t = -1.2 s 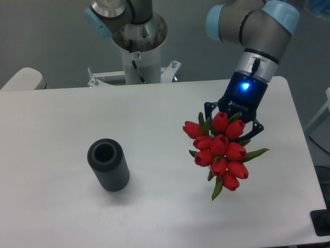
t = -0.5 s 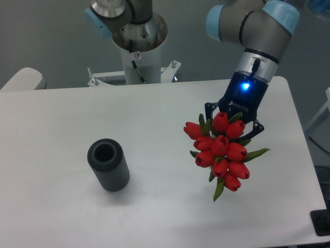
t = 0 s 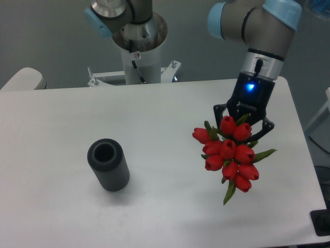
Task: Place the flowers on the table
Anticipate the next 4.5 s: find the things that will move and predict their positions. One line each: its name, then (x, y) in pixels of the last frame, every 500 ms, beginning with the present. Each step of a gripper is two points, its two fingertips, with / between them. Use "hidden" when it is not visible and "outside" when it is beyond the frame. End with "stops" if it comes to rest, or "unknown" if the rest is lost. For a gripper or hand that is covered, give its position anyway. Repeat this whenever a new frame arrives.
red tulip bouquet: (232, 155) (219, 166) (201, 172) (197, 174) (196, 177) (195, 180) stops
gripper: (236, 156)/(224, 152) (233, 159)/(223, 155) (215, 163)/(208, 159) (207, 170)/(201, 165) (206, 173)/(199, 167) (219, 181)/(198, 163) (239, 180)/(213, 161) (263, 171)/(235, 150) (279, 154)/(254, 130) (279, 154)/(254, 131)

